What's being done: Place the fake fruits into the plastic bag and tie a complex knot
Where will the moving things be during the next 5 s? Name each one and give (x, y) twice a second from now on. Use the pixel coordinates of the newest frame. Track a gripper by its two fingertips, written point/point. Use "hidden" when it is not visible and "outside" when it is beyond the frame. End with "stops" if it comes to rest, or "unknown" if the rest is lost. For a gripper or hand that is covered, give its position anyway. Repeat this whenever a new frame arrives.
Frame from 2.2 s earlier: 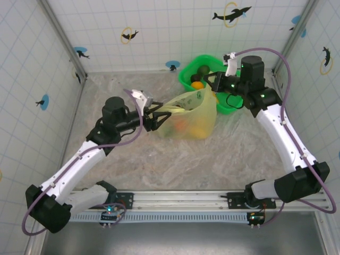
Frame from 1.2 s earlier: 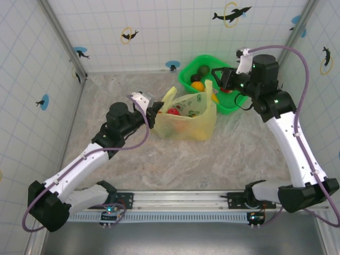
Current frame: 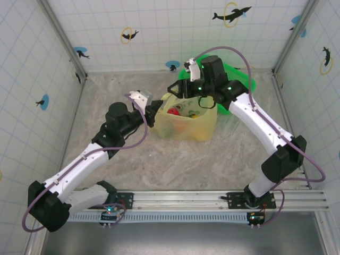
robot's left gripper: (162, 101)/(162, 101) (162, 102)/(162, 102) (163, 102)/(163, 102) (163, 102)/(164, 102) (164, 102)/(165, 103) (164, 100)/(165, 100) (165, 100)/(165, 100) (167, 100)/(167, 100) (168, 100)/(168, 100) (169, 98)/(169, 98) (152, 88)/(165, 96)
robot's right gripper: (168, 89)/(178, 88) (168, 87)/(177, 86) (168, 90)/(176, 92) (169, 89)/(174, 90) (169, 79)/(169, 79) (172, 80)/(179, 79) (175, 85)/(182, 86) (170, 88)/(176, 87) (172, 86)/(174, 86) (173, 86)/(173, 86) (168, 74)/(168, 74)

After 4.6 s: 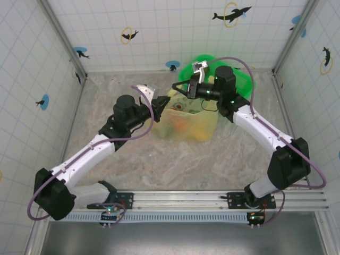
yellow translucent plastic bag: (187, 116) (187, 116) (187, 117) (186, 119) (186, 119) (186, 120) (185, 120) (182, 119) (180, 118) stops
robot's left gripper: (168, 97)/(170, 98) (150, 86)/(164, 94) (156, 94)/(168, 105) (160, 93)/(170, 102) (163, 97)/(169, 104) (165, 97)/(170, 103) (168, 102)/(168, 102) (155, 97)/(155, 97) stops
robot's right gripper: (173, 86)/(173, 86) (166, 73)/(166, 73) (160, 81)/(160, 81) (159, 86)/(159, 86) (161, 87)/(161, 87) (162, 87)/(162, 87) (166, 85)/(167, 83) (196, 82)/(209, 67) (208, 94)/(223, 80) (203, 93)/(212, 79) (198, 86)/(198, 86)

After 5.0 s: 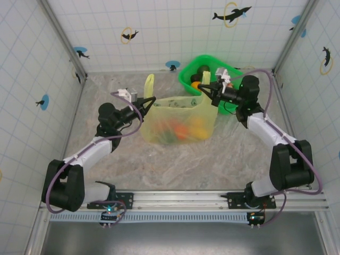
yellow translucent plastic bag: (180, 118) (176, 123) (176, 127) (177, 129) stops
robot's left gripper: (155, 98)/(155, 98) (163, 98)/(163, 98) (175, 109)/(175, 109) (175, 112)/(175, 112) (175, 116)/(176, 117) (174, 114)/(174, 114) (173, 113)/(173, 113) (173, 113)/(174, 115) (173, 113)/(173, 113) (174, 115)/(174, 116) (173, 115)/(175, 120)
robot's right gripper: (198, 86)/(198, 86) (178, 103)/(178, 103) (175, 106)/(175, 105) (173, 109)/(173, 109) (173, 113)/(173, 113) (176, 112)/(176, 112) (176, 115)/(176, 115) (173, 116)/(173, 116) (175, 115)/(175, 114) (175, 115)/(175, 115) (172, 119)/(172, 119)

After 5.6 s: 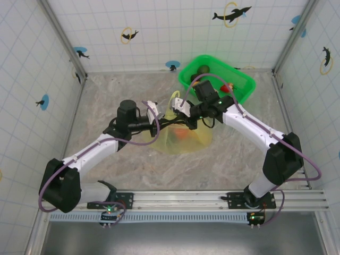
robot's right gripper: (172, 122)/(172, 122) (172, 122)/(172, 122) (170, 120)/(170, 120) (170, 122)/(170, 122) (182, 127)/(184, 118) (178, 120)/(178, 120) (174, 120)/(174, 120) (175, 121)/(175, 121) (178, 97)/(181, 90) (174, 95)/(178, 92) (185, 86)/(185, 86)

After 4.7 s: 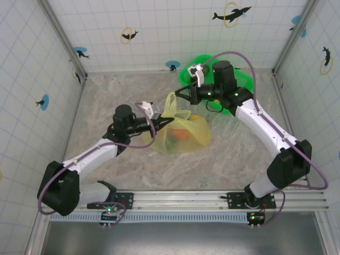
robot's left gripper: (173, 119)/(173, 119) (172, 117)/(172, 117) (174, 119)/(174, 119) (174, 120)/(174, 120) (172, 113)/(172, 113) (172, 116)/(172, 116) (169, 114)/(170, 114) (168, 113)/(170, 115) (168, 112)/(172, 119) (169, 112)/(174, 120) (173, 116)/(173, 117)
robot's right gripper: (176, 93)/(176, 93) (188, 87)/(191, 84) (172, 94)/(177, 92) (174, 96)/(175, 95) (182, 100)/(182, 100) (177, 131)/(177, 131) (176, 119)/(176, 119) (180, 122)/(180, 122) (176, 126)/(177, 126) (172, 129)/(172, 129) (171, 129)/(171, 129)

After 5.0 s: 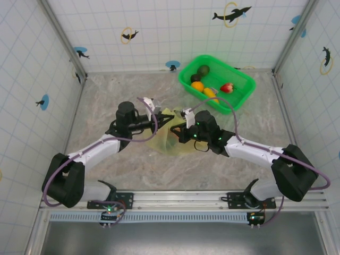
robot's left gripper: (173, 116)/(173, 117) (173, 119)/(173, 120) (175, 123)/(175, 123) (175, 124)/(175, 124) (176, 125)/(176, 126) (177, 123)/(178, 129) (175, 121)/(177, 127) (176, 126)/(176, 126) (177, 127)/(177, 127) (178, 134)/(178, 134) (178, 131)/(178, 131)
robot's right gripper: (171, 129)/(171, 129) (173, 129)/(178, 126) (184, 119)/(190, 113) (179, 127)/(182, 122) (177, 125)/(177, 125) (177, 125)/(177, 125) (176, 125)/(176, 125) (176, 126)/(177, 121) (185, 117)/(188, 108) (183, 112)/(185, 110) (190, 135)/(197, 120)

